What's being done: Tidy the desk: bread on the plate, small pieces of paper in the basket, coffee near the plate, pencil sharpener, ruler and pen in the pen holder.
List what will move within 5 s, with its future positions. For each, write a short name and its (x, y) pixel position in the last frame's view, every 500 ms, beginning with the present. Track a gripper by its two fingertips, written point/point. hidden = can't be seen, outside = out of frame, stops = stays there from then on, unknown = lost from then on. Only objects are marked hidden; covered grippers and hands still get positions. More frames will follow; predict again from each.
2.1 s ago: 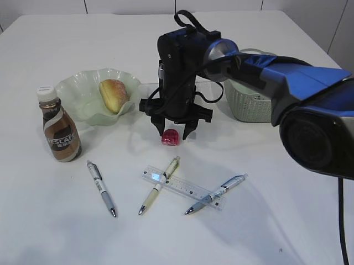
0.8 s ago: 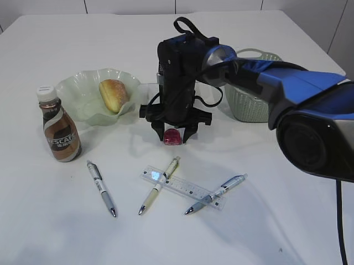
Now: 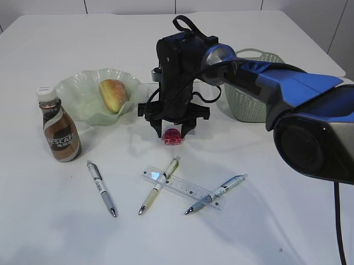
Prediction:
pink pencil sharpener: (173, 137) (173, 137) (173, 137) (172, 137) (171, 137) (168, 131) (171, 103) (179, 62) (180, 38) (184, 9) hidden
robot's right gripper: (161, 133)/(181, 134) (162, 134)/(182, 134) (162, 134)/(182, 134) (162, 137)/(182, 138) (164, 138)/(179, 138) (160, 135)/(175, 135) (158, 106)/(174, 105) (170, 64)/(187, 61) (170, 40)/(187, 36) (170, 11)/(187, 6) (177, 15)/(192, 10)

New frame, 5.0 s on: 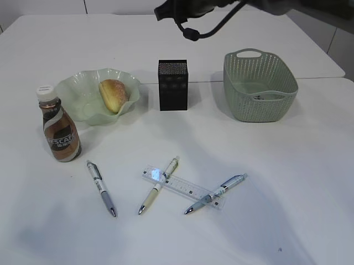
robot's right gripper: (177, 14)/(192, 8) (166, 24)/(179, 17) (168, 33)/(181, 27) (170, 55)/(182, 49) (172, 58)/(184, 52) (172, 59)/(185, 54) (171, 63)/(186, 57) (175, 57)/(190, 51) (184, 46)/(201, 41) (207, 58)/(226, 53) (184, 77)/(202, 73)

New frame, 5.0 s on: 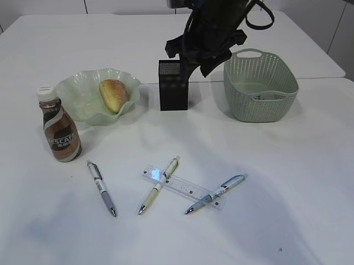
clear plastic ruler: (183, 188) (183, 188) (183, 188) (183, 188) (184, 188) (183, 188) (182, 186) (182, 190) (181, 189) (176, 180) (168, 161)
robot's right gripper: (184, 77)/(202, 73) (188, 110)/(203, 101) (180, 153)/(193, 141) (174, 173)/(185, 157) (174, 185)/(185, 169) (171, 185)/(182, 170) (171, 197)/(181, 181) (171, 197)/(181, 180) (172, 194)/(179, 182) (174, 195)/(180, 183) (172, 186)/(179, 175)

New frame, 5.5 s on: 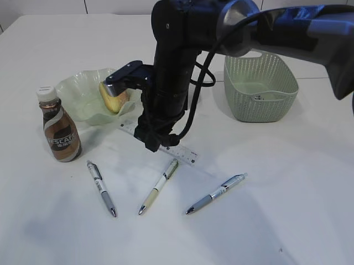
clear plastic ruler: (159, 143) (146, 122) (131, 72) (125, 20) (142, 6) (164, 3) (176, 11) (175, 21) (173, 22) (173, 34) (179, 41)
robot's right gripper: (151, 145)/(159, 135) (141, 125)/(150, 116) (124, 75)/(136, 67) (110, 11)/(125, 4) outside outside (169, 8)/(183, 4) (170, 21)/(184, 17) (170, 21)/(183, 18) (169, 39)/(181, 36) (177, 44)/(189, 42)

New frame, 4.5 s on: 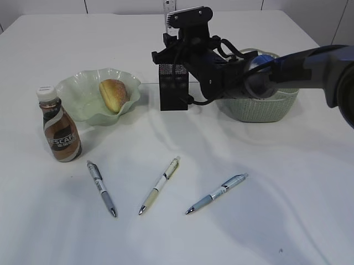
clear plastic ruler: (173, 35) (179, 42) (175, 49) (174, 51) (171, 48) (171, 51) (169, 71) (172, 76) stops
robot's right gripper: (169, 39)/(182, 36) (176, 45)/(188, 43) (170, 45)/(182, 43) (169, 52)/(180, 49) (166, 50)/(178, 48) (164, 52)/(177, 49) (162, 56)/(179, 52) (161, 38)/(179, 35) (168, 10)/(189, 6) outside outside

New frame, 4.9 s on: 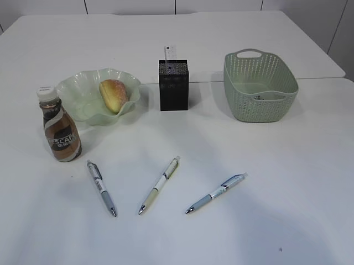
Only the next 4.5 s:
robot's right gripper: outside outside (269, 66)/(304, 71) (235, 108)/(262, 122) (227, 150)/(247, 165) (229, 166)/(247, 182) (224, 167)/(241, 183) (218, 161)/(233, 178) (218, 165)/(236, 185) (218, 172)/(235, 192)

